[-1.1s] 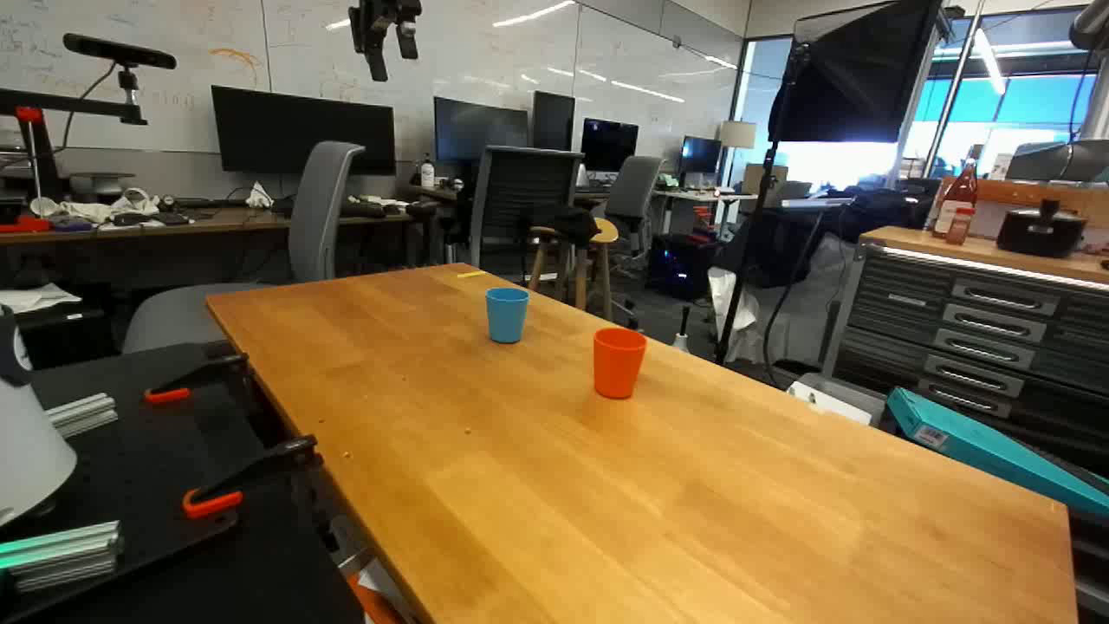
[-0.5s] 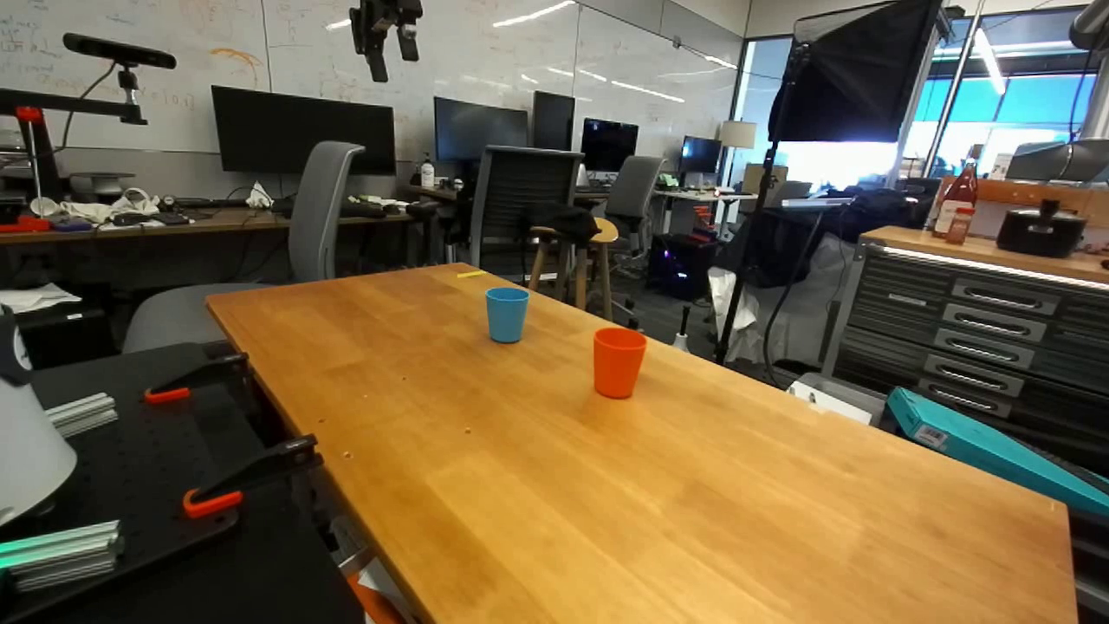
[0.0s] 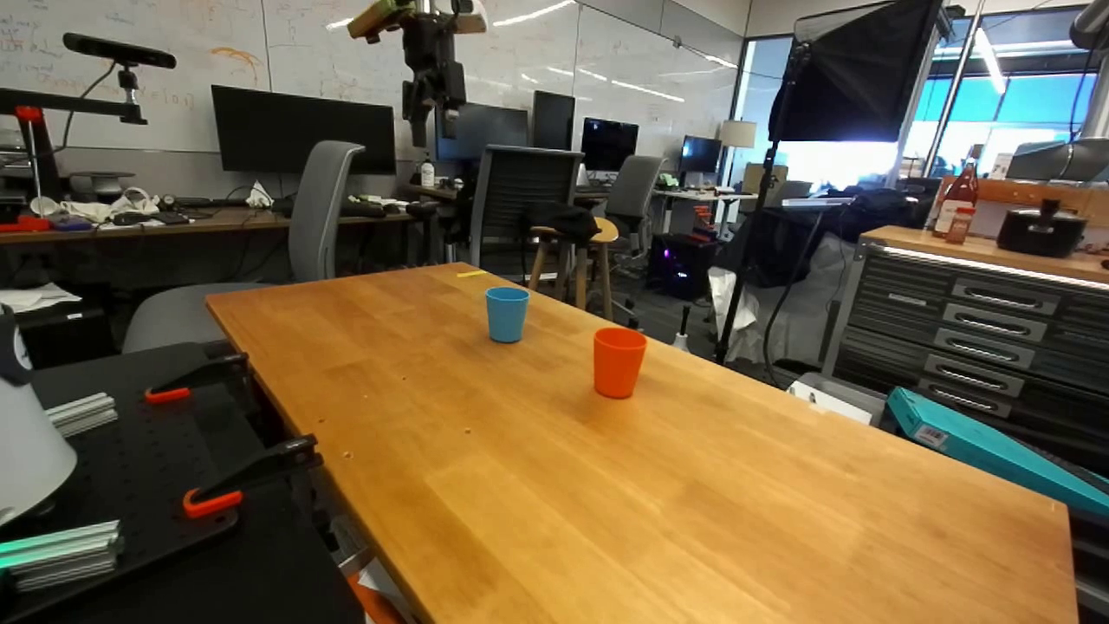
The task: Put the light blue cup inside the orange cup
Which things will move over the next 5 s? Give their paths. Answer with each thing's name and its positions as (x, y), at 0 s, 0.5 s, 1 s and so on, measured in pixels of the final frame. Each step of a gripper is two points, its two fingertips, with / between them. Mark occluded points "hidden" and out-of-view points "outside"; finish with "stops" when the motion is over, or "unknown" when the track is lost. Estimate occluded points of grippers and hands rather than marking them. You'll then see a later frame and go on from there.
light blue cup: (506, 315) (506, 315) (506, 315) (506, 315) (506, 315) (507, 313) (529, 273) (551, 233) (588, 240) (627, 250) (635, 274)
gripper: (450, 137)/(422, 146) (499, 200)/(473, 202) (514, 253)/(491, 251) (509, 281)/(489, 277) (517, 296)/(499, 291) (512, 304)/(504, 301) (517, 300)/(516, 299) (547, 225)/(546, 225) (606, 193)/(605, 193) (636, 227)/(635, 228) (631, 279)/(631, 279)

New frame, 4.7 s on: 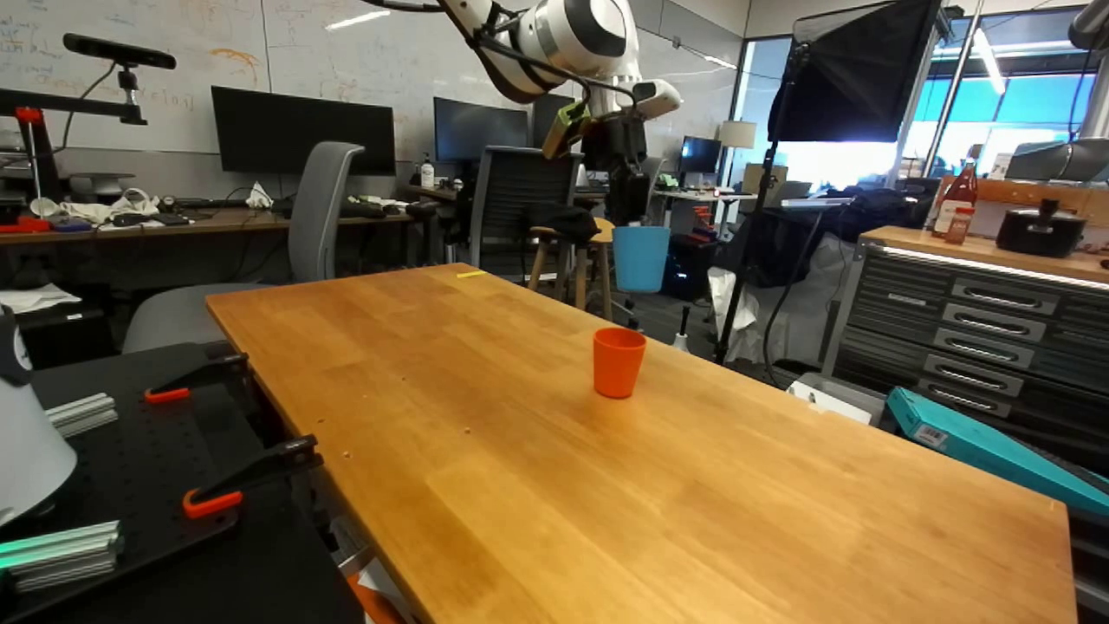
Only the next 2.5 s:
light blue cup: (641, 258) (630, 287) (620, 316) (619, 343) stops
gripper: (636, 251)/(635, 251) (627, 296)/(626, 296) (620, 301)/(616, 301) (580, 251)/(570, 251) (546, 129)/(518, 135) (541, 97)/(499, 99)

